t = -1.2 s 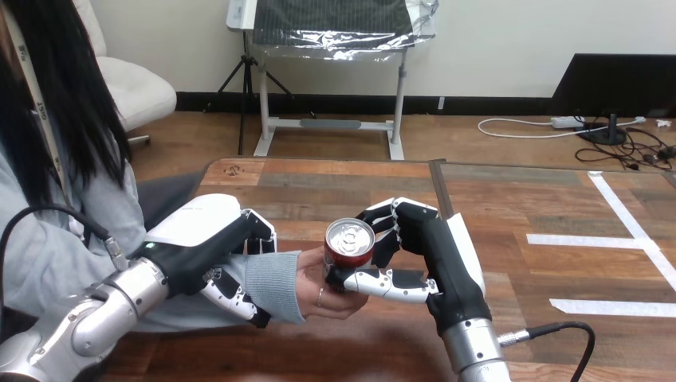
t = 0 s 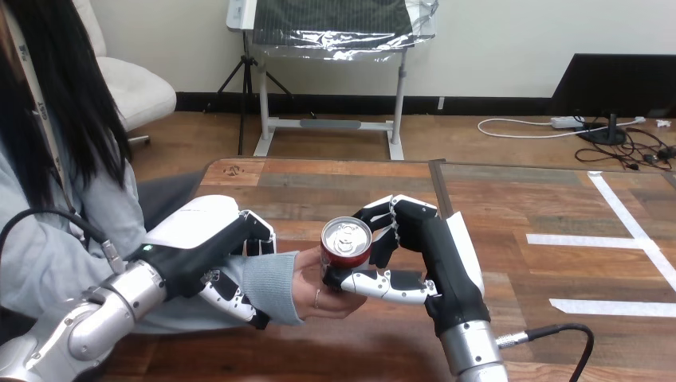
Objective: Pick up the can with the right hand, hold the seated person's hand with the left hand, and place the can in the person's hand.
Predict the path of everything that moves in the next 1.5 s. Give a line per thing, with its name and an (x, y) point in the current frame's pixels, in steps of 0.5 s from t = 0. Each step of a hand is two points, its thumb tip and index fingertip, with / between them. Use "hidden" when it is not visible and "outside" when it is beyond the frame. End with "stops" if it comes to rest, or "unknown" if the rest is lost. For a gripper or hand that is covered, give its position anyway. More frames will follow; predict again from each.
red and white can: (344, 253) (345, 256) (349, 247) (341, 237)
left robot hand: (263, 322)/(271, 260) (262, 325)/(271, 263) (269, 317)/(289, 244) (298, 300)/(309, 194)
right robot hand: (325, 276)/(353, 218) (326, 279)/(352, 222) (321, 286)/(344, 204) (312, 292)/(348, 190)
person's hand: (331, 249)/(363, 283) (332, 250)/(362, 284) (331, 223)/(361, 267) (324, 212)/(354, 259)

